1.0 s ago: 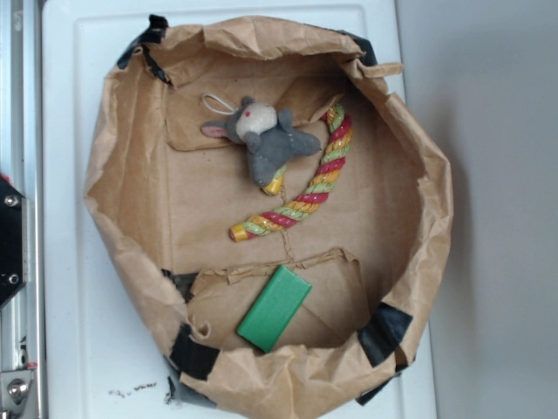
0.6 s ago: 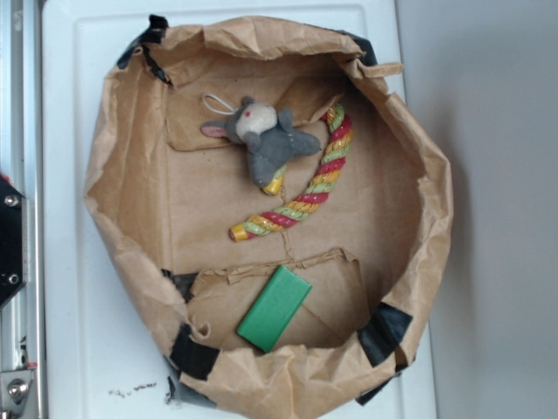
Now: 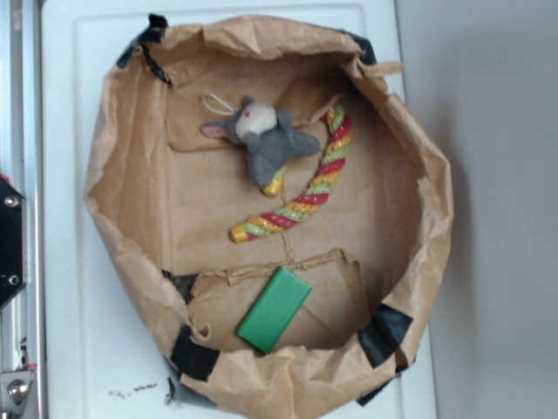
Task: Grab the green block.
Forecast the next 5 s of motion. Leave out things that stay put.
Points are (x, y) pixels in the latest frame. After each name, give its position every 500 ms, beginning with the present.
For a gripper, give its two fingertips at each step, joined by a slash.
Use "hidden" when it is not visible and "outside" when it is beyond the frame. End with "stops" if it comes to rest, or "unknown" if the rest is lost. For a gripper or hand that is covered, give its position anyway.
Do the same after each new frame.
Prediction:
black robot gripper: outside outside outside (201, 278)/(329, 295) (227, 277)/(320, 251) (261, 283)/(281, 192) (253, 292)/(225, 170) (265, 332)/(239, 226) (272, 354)/(295, 266) (279, 358)/(308, 280) (301, 358)/(330, 275)

